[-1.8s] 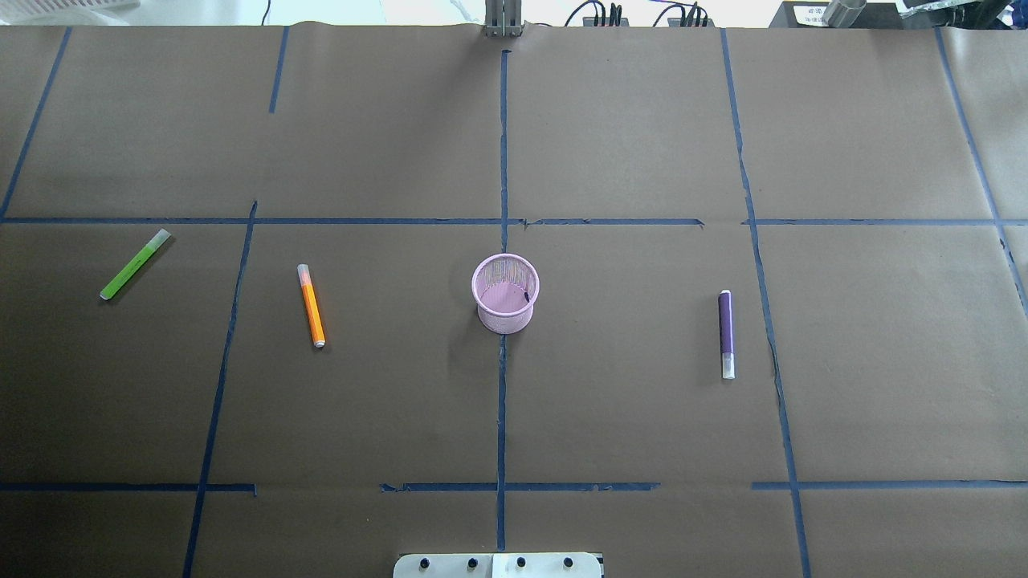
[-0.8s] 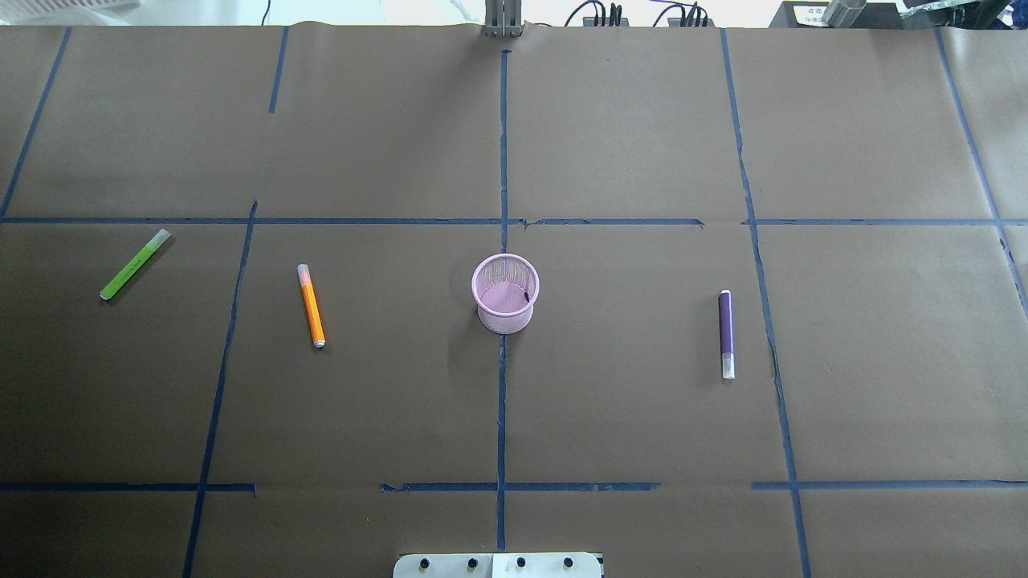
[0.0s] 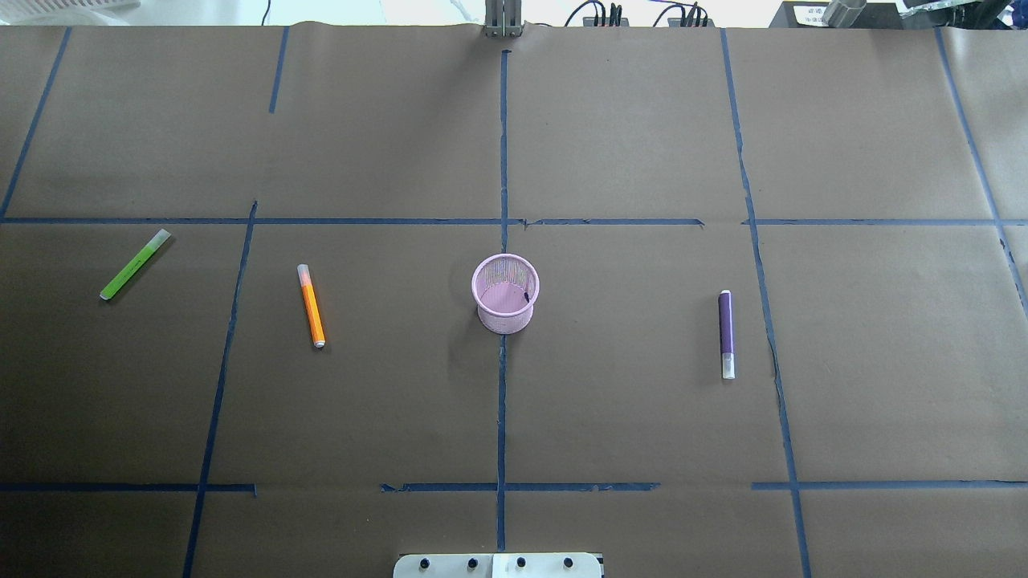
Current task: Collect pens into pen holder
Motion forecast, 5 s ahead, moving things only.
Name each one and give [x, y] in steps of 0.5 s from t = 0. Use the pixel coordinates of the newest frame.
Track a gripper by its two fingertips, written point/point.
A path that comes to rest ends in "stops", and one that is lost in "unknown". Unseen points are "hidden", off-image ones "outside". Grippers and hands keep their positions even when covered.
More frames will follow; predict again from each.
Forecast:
green highlighter pen: [135, 265] [135, 265] [135, 265] [135, 265] [135, 265] [135, 265] [135, 265] [135, 265] [137, 264] [141, 246] [193, 191]
robot's left gripper: outside outside outside/[33, 230] [63, 222]/[113, 240] [98, 219]/[146, 237] [114, 231]/[160, 250] [126, 244]/[171, 263] [133, 249]/[169, 264] [140, 255]/[159, 263] [143, 239]/[152, 243] [176, 176]/[185, 182]

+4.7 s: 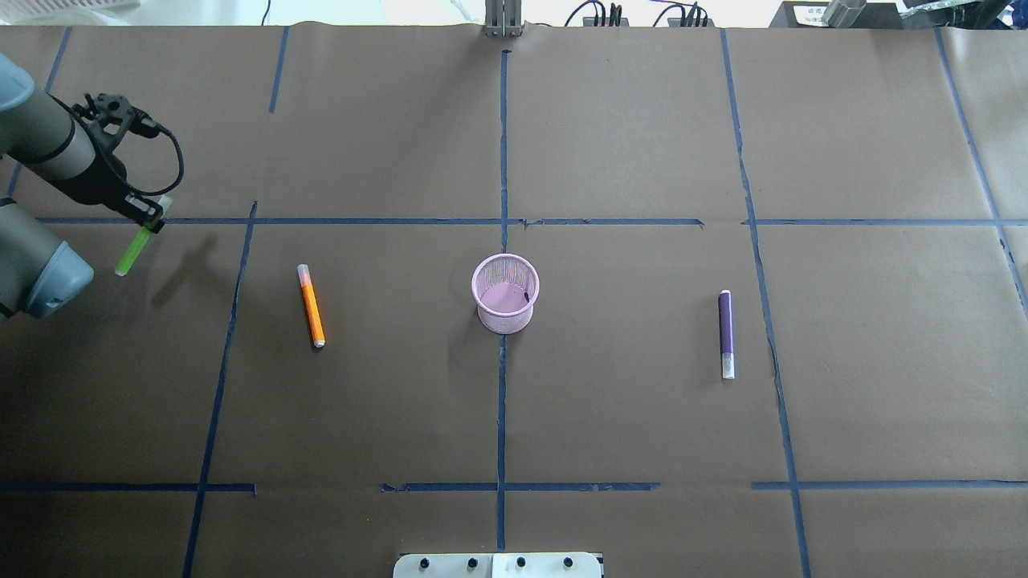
green highlighter pen: [143, 236] [224, 164] [317, 112] [383, 135] [482, 204] [495, 236] [507, 267] [509, 281] stops
robot's left gripper: [149, 225]/[158, 229] [201, 142]/[210, 147] [321, 100]/[330, 106] [423, 140]/[432, 147] [481, 191]/[490, 198] [504, 222]/[514, 229] [507, 235]/[517, 242] [502, 240]/[517, 251] [486, 226]/[529, 256] [450, 182]/[504, 216] [359, 164]/[415, 196]

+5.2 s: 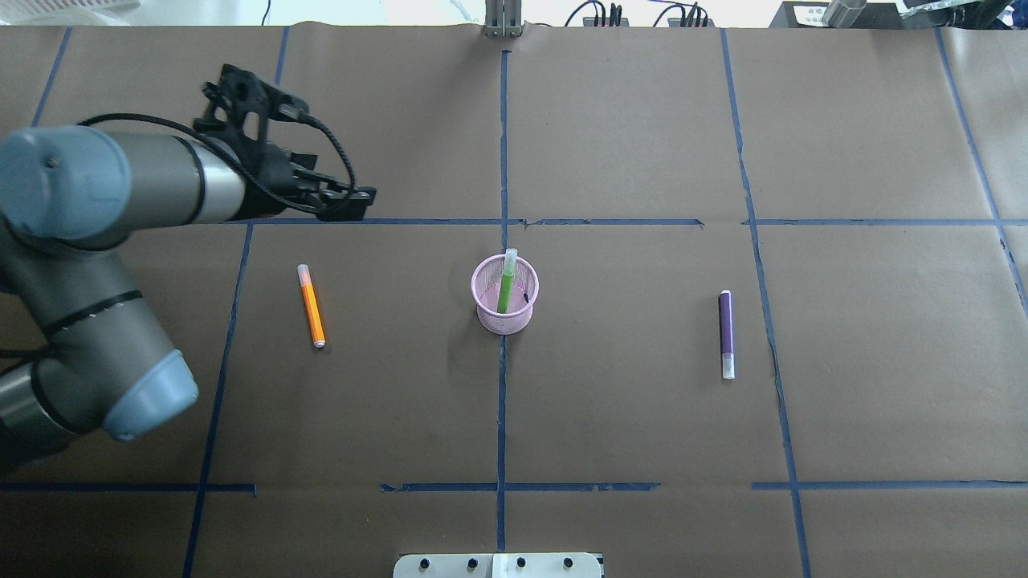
yellow highlighter pen: hidden hidden hidden hidden hidden hidden hidden hidden [983, 172] [887, 122] [716, 128]
robot's left gripper: [316, 163]/[370, 194] [265, 164]/[318, 192] [256, 169]/[308, 197] [255, 170]/[307, 198] [251, 171]/[303, 201] [248, 173]/[300, 203] [248, 173]/[300, 203] [243, 180]/[295, 210] [216, 210]/[271, 234] [189, 240]/[251, 253] [218, 251]/[280, 254]
robot's right gripper: outside outside outside outside outside outside outside outside [976, 156]/[984, 154] [868, 98]/[877, 96] [705, 104]/[715, 101]

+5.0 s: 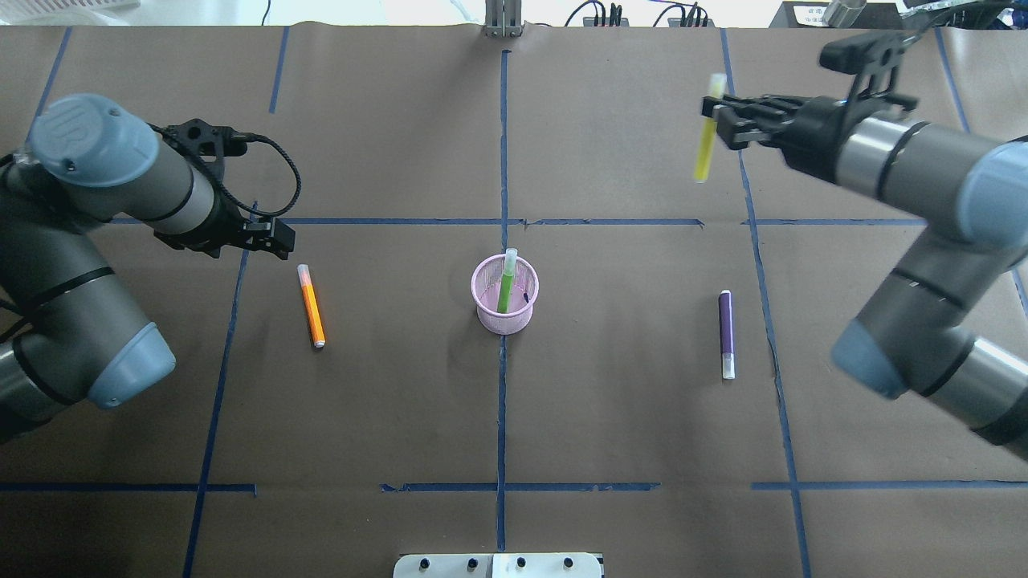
yellow highlighter pen: [708, 128] [560, 167] [519, 216] [516, 249] [510, 272] [508, 284] stops
robot's left gripper: [220, 252]/[282, 254] [243, 258]/[304, 259] [246, 259]/[306, 260] [246, 258]/[307, 260] [246, 259]/[307, 261] [249, 258]/[310, 260] [261, 275]/[321, 272] [269, 295]/[329, 288] [277, 296]/[335, 289] [281, 294]/[333, 287] [279, 285]/[329, 278]
robot's right gripper: [699, 105]/[708, 102] [556, 145]/[568, 143] [512, 198]/[524, 194] [503, 230]/[515, 226] [497, 242]/[514, 235] [478, 251]/[535, 229] [500, 224]/[563, 200] [591, 212]/[656, 194] [616, 209]/[682, 194] stops

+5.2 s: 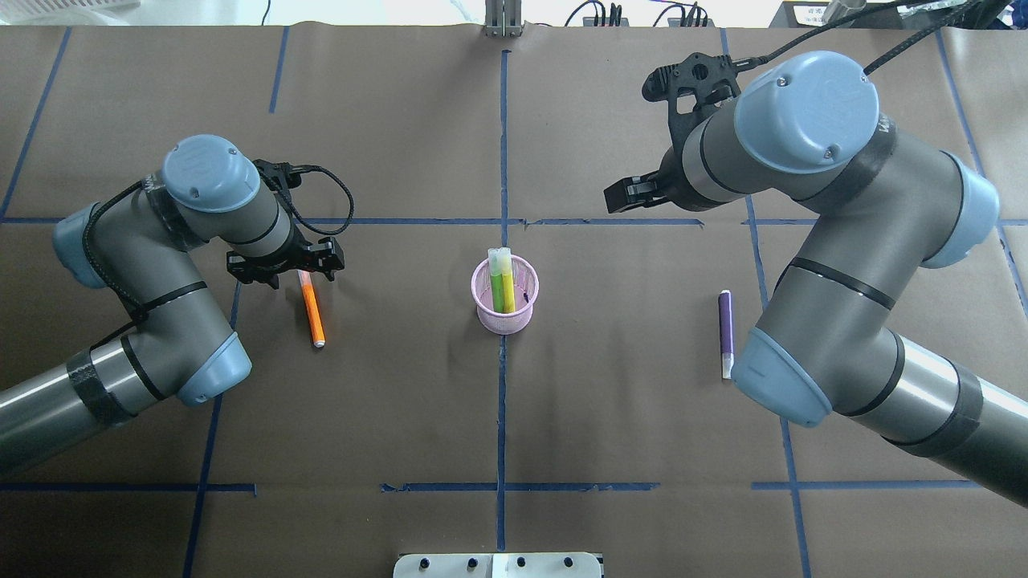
orange highlighter pen: [312, 307] [312, 307] [312, 307] [315, 305] [323, 288] [347, 232] [397, 171] [458, 184] [491, 229] [504, 258] [517, 286]
robot's left gripper: [279, 283]/[329, 276] [289, 283]/[328, 277] [296, 286]/[325, 282] [304, 286]/[315, 284] [314, 267]/[324, 265] [342, 197]/[353, 197] [392, 130]/[402, 132] [460, 160]/[470, 164] [488, 204]/[497, 208] [502, 220]/[512, 224] [489, 225]/[529, 242]
robot's right gripper: [621, 205]/[688, 190] [622, 204]/[689, 189] [623, 203]/[690, 189] [623, 202]/[690, 188] [628, 200]/[695, 187] [670, 205]/[739, 195] [728, 204]/[798, 204] [768, 211]/[836, 216] [777, 213]/[844, 218] stops

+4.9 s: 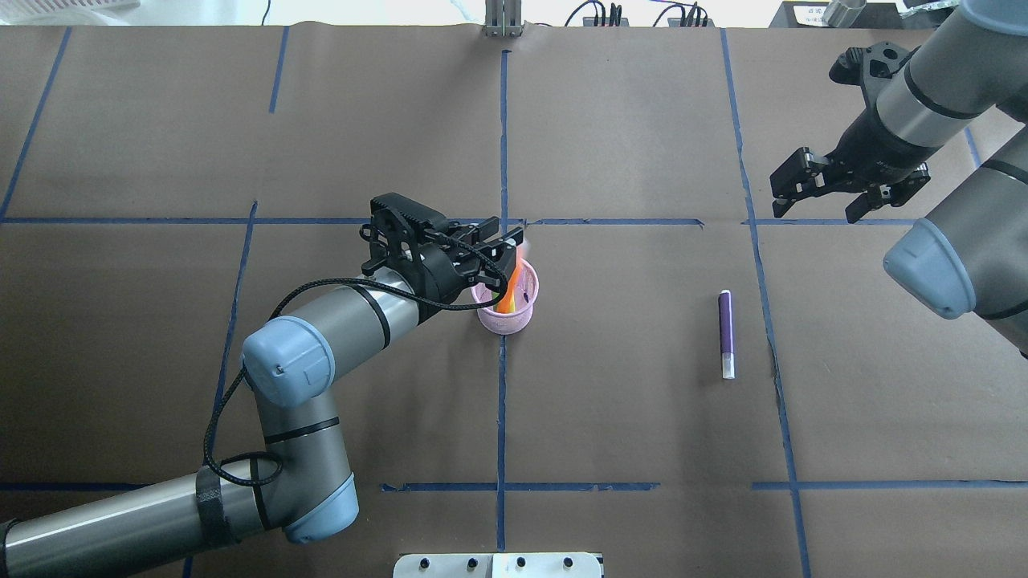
purple highlighter pen: [726, 334] [726, 334] [726, 334] [726, 334] [726, 334] [726, 334] [727, 334] [729, 335] [718, 316] [699, 284] [630, 186]
robot's left gripper: [495, 225]/[524, 237] [487, 220]/[540, 245] [437, 162]/[490, 188] [296, 115]/[342, 140] [193, 107]/[236, 136] [180, 110]/[222, 140] [175, 114]/[216, 145] [168, 119]/[210, 150] [165, 119]/[207, 149] [144, 109]/[188, 137] [117, 105]/[162, 136]
robot's right gripper: [777, 214]/[844, 218] [777, 218]/[845, 223] [756, 247]/[821, 247] [720, 275]/[780, 277] [703, 292]/[760, 295] [698, 299]/[755, 302] [697, 306]/[751, 308] [712, 311]/[738, 312] [713, 310]/[724, 311] [686, 253]/[697, 253] [618, 153]/[632, 153]

